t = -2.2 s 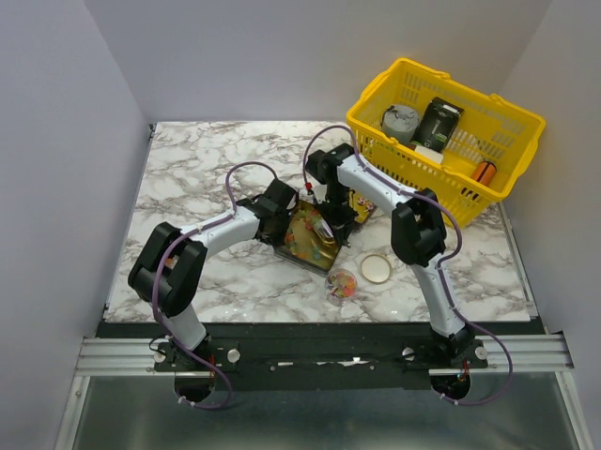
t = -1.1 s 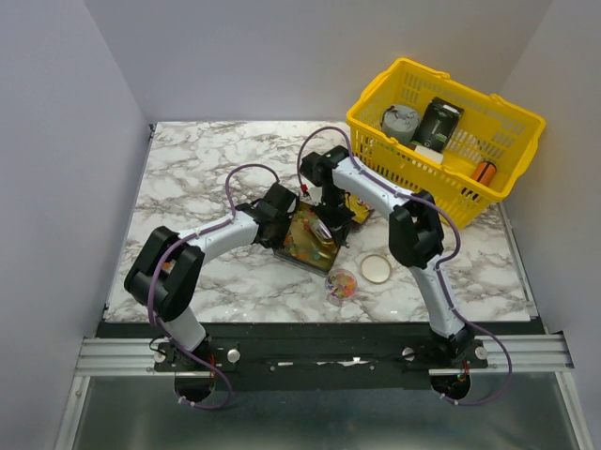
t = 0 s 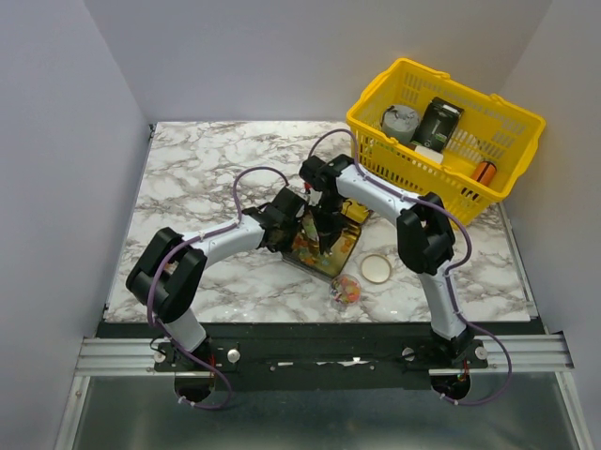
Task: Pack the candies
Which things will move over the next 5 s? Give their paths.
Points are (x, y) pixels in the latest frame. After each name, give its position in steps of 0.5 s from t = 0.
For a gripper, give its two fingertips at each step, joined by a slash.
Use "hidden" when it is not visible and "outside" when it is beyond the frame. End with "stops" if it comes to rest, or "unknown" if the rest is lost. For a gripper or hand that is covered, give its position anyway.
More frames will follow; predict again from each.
metal scoop: (315, 231) (323, 235) (331, 246) (325, 245) (320, 238) (320, 229) (320, 229) (321, 231) (323, 225) (329, 216) (344, 254)
robot's left gripper: (287, 247)/(287, 247) (290, 246)/(291, 246) (291, 241)/(297, 243) (292, 241)/(294, 242) (292, 241)/(292, 241) (292, 241)/(292, 241) (292, 240)/(292, 240) (292, 239)/(292, 239) (287, 234)/(297, 236) (278, 218)/(304, 225) (259, 214)/(290, 219)
robot's right gripper: (324, 253)/(324, 253) (334, 255)/(334, 255) (341, 265)/(341, 265) (341, 272)/(341, 272) (329, 258)/(329, 258) (328, 251)/(328, 251) (330, 252)/(330, 252) (334, 250)/(334, 250) (335, 246)/(335, 246) (338, 241)/(338, 241) (358, 269)/(358, 269)

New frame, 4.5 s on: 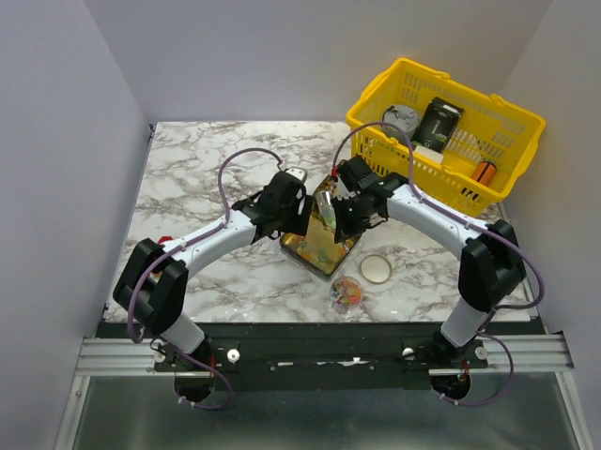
metal scoop: (329, 216) (344, 254) (353, 291) (352, 310) (347, 311) (347, 309) (345, 303) (341, 294) (347, 270) (383, 236) (427, 245)
robot's left gripper: (278, 218)/(304, 225) (259, 214)/(289, 219) (256, 214)/(287, 218) (256, 215)/(287, 219) (256, 216)/(286, 220) (256, 216)/(286, 220) (255, 216)/(285, 220) stops
robot's right gripper: (338, 241)/(338, 241) (358, 269)/(358, 269) (368, 324)/(368, 324) (358, 341)/(358, 341) (350, 338)/(350, 338) (350, 334)/(350, 334) (346, 326)/(346, 326) (342, 313)/(342, 313) (340, 287)/(340, 287) (382, 256)/(382, 256) (428, 261)/(428, 261)

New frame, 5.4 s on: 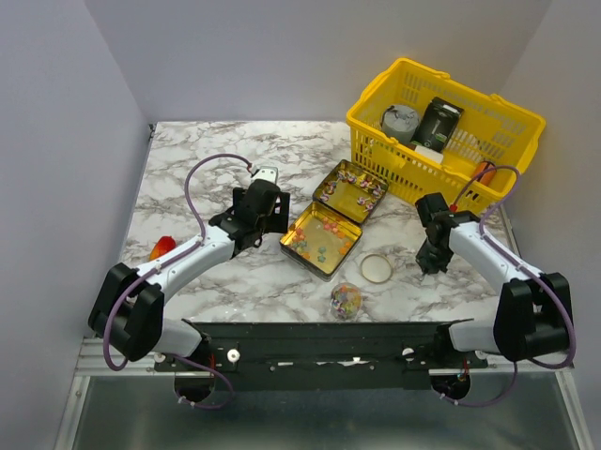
gold jar lid: (376, 268) (376, 268) (376, 268) (376, 268) (374, 268) (368, 268) (366, 269) (365, 269) (369, 273) (370, 257) (364, 287)
robot's left gripper: (250, 215)/(281, 218) (247, 211)/(278, 215) (245, 212)/(276, 216) (249, 223)/(280, 222) (250, 247)/(279, 243) (250, 256)/(279, 252) (251, 250)/(279, 247) (250, 250)/(278, 246) (250, 251)/(278, 247) (271, 245)/(296, 246) (315, 244)/(328, 266)
robot's right gripper: (428, 271)/(428, 271) (419, 274)/(423, 276) (412, 258)/(434, 271) (372, 250)/(393, 253) (362, 262)/(373, 262) (352, 266)/(360, 266) (354, 269)/(362, 268) (350, 274)/(358, 273) (354, 272)/(354, 272) (362, 253)/(362, 253) (361, 290)/(361, 290)

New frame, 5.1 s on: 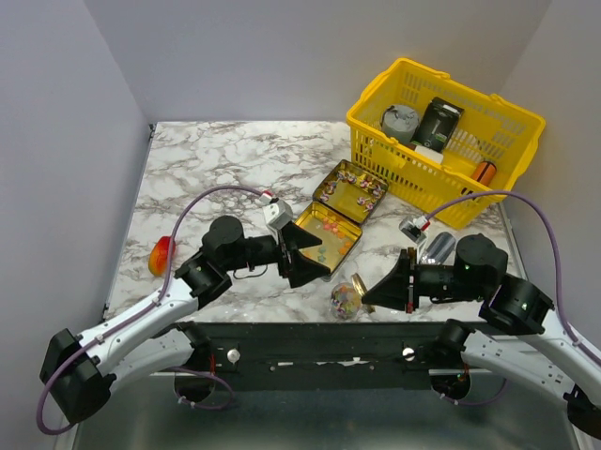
gold jar lid: (362, 292) (354, 302) (350, 306) (353, 300) (351, 280) (343, 285) (343, 294) stops
robot's left gripper: (321, 243)/(331, 269) (342, 270)/(335, 305) (347, 293)/(344, 303) (344, 305)/(344, 305) (345, 282)/(345, 282) (334, 294)/(334, 294) (335, 302)/(335, 302) (333, 303)/(339, 302) (329, 300)/(340, 302) (330, 301)/(342, 305) (324, 302)/(337, 306)
robot's right gripper: (362, 298)/(362, 298) (356, 308)/(356, 308) (350, 308)/(350, 308) (345, 310)/(346, 304) (353, 282)/(367, 278) (370, 274)/(390, 277) (364, 284)/(386, 288) (357, 288)/(379, 291) (352, 287)/(374, 290) stops

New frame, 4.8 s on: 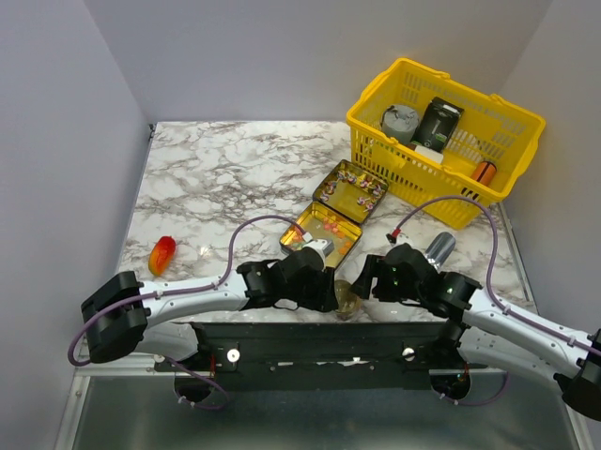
clear candy jar: (346, 300) (346, 300) (346, 300) (346, 300) (347, 300) (347, 300) (346, 296) (345, 291) (344, 286) (344, 287) (348, 288)
robot's left gripper: (324, 302)/(338, 306) (323, 302)/(336, 306) (325, 301)/(338, 306) (325, 299)/(339, 304) (327, 300)/(337, 304) (332, 300)/(341, 303) (334, 282)/(343, 285) (332, 275)/(348, 281) (323, 290)/(341, 299) (324, 299)/(343, 311) (329, 296)/(352, 316)

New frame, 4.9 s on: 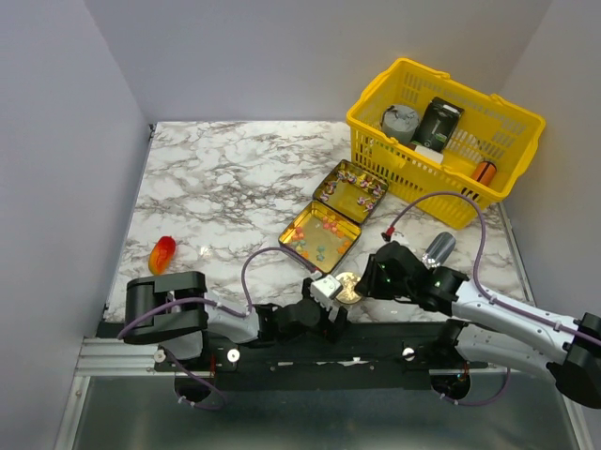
robot's left gripper: (328, 300)/(350, 320) (334, 288)/(357, 307) (339, 288)/(361, 309) (342, 290)/(361, 309) (342, 291)/(361, 310) (341, 290)/(360, 309) (342, 287)/(361, 305) (340, 289)/(359, 308) (339, 288)/(357, 306) stops
robot's right gripper: (356, 288)/(365, 289) (364, 292)/(369, 293) (361, 293)/(366, 294) (362, 290)/(371, 291) (361, 283)/(365, 283) (365, 286)/(365, 286) (368, 306)/(368, 306) (362, 285)/(370, 286) (361, 281)/(361, 281) (365, 306)/(365, 306) (368, 287)/(380, 289)

